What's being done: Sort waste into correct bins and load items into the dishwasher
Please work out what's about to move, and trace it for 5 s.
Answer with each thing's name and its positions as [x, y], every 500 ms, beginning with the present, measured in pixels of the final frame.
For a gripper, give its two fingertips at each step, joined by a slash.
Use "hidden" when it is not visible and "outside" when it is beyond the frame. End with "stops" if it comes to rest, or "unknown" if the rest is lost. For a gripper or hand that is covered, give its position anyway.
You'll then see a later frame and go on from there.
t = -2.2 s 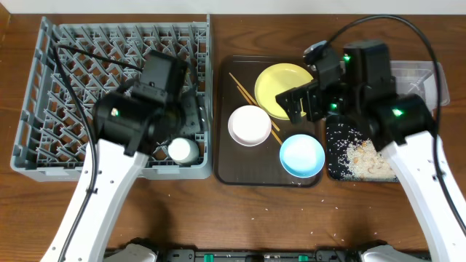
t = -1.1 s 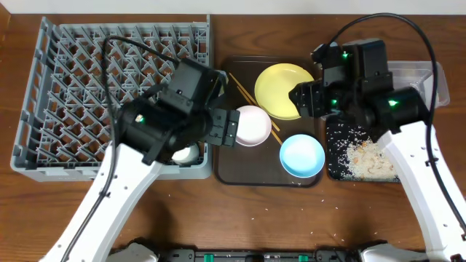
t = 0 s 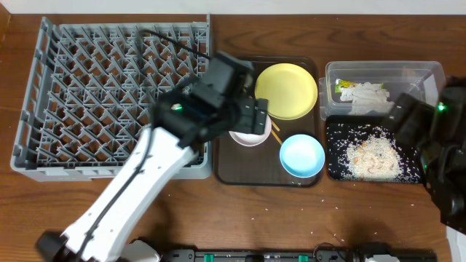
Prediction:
light blue bowl: [302, 156] [302, 156] [302, 156] [302, 156] [302, 156] [301, 152] [295, 122] [207, 57] [175, 31] [170, 32] [170, 37]
robot's left gripper: [228, 109]/[266, 114] [252, 132]/[287, 137] [263, 139]/[291, 142] [271, 151]/[291, 153] [276, 155]/[291, 156] [280, 158]/[281, 158] [268, 120]/[269, 120] [171, 52]/[172, 52] [160, 33]/[161, 33] [157, 38]/[158, 38] [152, 40]/[153, 40]
robot's right gripper: [402, 101]/[452, 124] [419, 101]/[463, 130] [411, 100]/[454, 127] stops

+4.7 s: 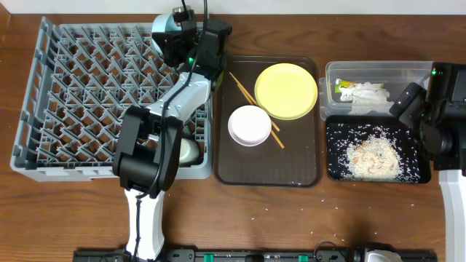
light blue bowl: [166, 33] [173, 39] [181, 46] [187, 54] [188, 59] stops
pale pink bowl: [250, 126] [250, 126] [250, 126] [250, 126] [250, 126] [250, 126] [250, 126] [251, 127] [260, 130] stops
robot's left gripper: [152, 38]/[153, 38] [152, 45]/[153, 45] [168, 52]/[172, 51] [174, 52]/[190, 53] [189, 54]/[216, 61] [228, 117]/[256, 114] [227, 138]/[251, 130] [231, 140]/[249, 130] [240, 145]/[244, 142] [243, 142]/[244, 142] [236, 116]/[237, 116]

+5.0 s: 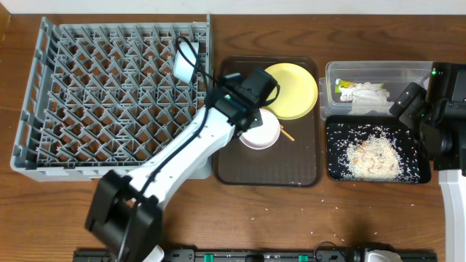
robot's left gripper: [236, 116]/[237, 116] [216, 104]/[217, 104] [229, 119]/[247, 117] [234, 137]/[250, 133] [239, 142]/[249, 138] [241, 141]/[250, 137] [244, 142]/[245, 141] [240, 122]/[242, 122] [227, 118]/[245, 113] [233, 137]/[251, 129] [246, 137]/[247, 136]

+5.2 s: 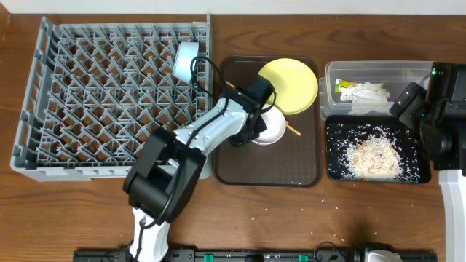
pale pink bowl: [265, 124] [253, 103] [205, 85] [167, 71] [171, 74] [168, 80] [171, 83] [177, 89] [183, 96] [189, 102] [191, 103]
robot's left gripper: [246, 135]/[247, 135] [224, 104]/[225, 104] [177, 84]/[178, 84] [147, 73]/[148, 73] [156, 75]/[156, 75] [152, 84]/[153, 83] [154, 86]/[155, 86] [159, 90]/[161, 89] [170, 97]/[186, 91] [182, 85]/[208, 82] [216, 98]/[241, 98]

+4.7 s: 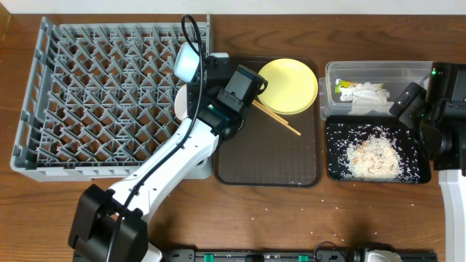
wooden chopstick: [269, 112] [269, 112] [269, 112] [268, 114] [267, 116] [263, 127] [262, 127] [240, 100] [218, 73] hidden hidden
robot's left gripper: [193, 87]/[220, 86] [231, 90]/[256, 89] [233, 98]/[255, 92] [232, 105]/[248, 96] [231, 111]/[248, 102] [249, 122]/[265, 115] [256, 126]/[267, 120] [257, 128]/[258, 127] [231, 86]/[232, 86] [152, 66]/[153, 66] [150, 72]/[151, 72]

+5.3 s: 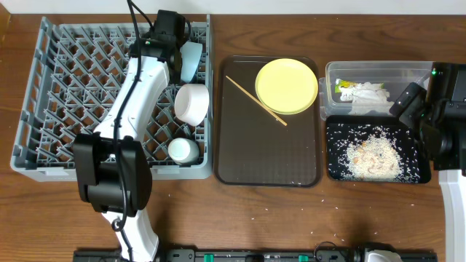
wooden chopstick: [256, 100] [256, 100] [256, 100] [256, 100] [256, 100] [255, 104] [253, 108] [250, 112] [249, 118] [250, 121] [223, 101]
robot's left gripper: [152, 72]/[153, 72] [151, 73]/[165, 74] [210, 70]/[225, 65] [227, 88]/[239, 80] [233, 96]/[245, 88] [234, 95]/[245, 86] [235, 96]/[246, 89] [230, 108]/[241, 101] [235, 111]/[242, 107] [244, 112]/[245, 112] [227, 77]/[228, 77]

